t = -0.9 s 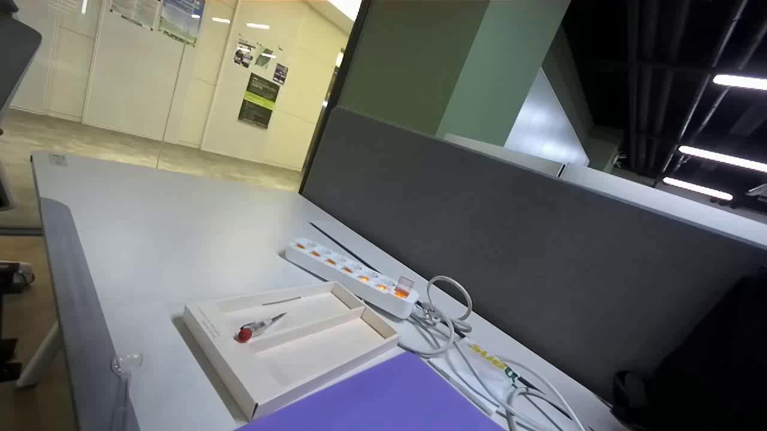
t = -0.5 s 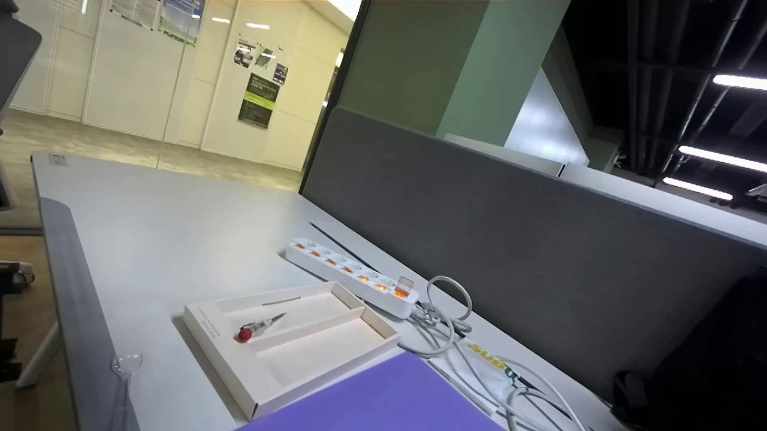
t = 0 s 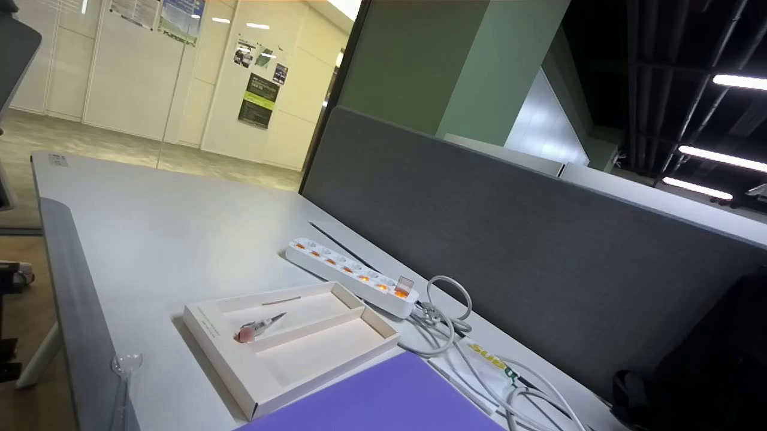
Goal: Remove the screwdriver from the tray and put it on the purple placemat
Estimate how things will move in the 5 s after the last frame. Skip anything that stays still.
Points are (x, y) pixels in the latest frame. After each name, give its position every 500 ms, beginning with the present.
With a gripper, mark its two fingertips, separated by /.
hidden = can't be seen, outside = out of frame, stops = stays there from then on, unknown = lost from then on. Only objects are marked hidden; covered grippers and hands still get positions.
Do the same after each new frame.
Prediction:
gripper: (697, 1)/outside (535, 136)/(445, 101) (407, 196)/(339, 161) (326, 208)/(258, 167) (323, 212)/(255, 171) (298, 246)/(232, 215) (279, 287)/(213, 263) (269, 320)/(201, 294) (267, 333)/(203, 308) (254, 340)/(223, 327) (258, 342)/(246, 337)

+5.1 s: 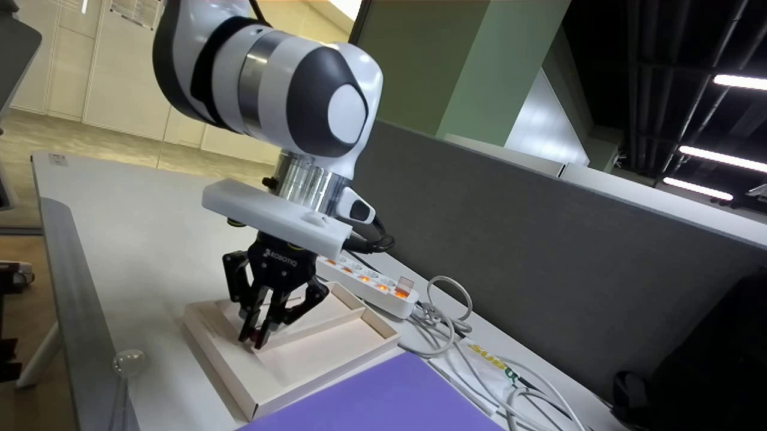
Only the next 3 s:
small screwdriver with red cap: (262, 329) (311, 291) (379, 281) (396, 328) (393, 390) hidden hidden
gripper: (260, 341)/(248, 336) (307, 302)/(296, 298) (381, 293)/(369, 290) (402, 348)/(389, 342) (390, 423)/(377, 414) outside outside/(333, 424)

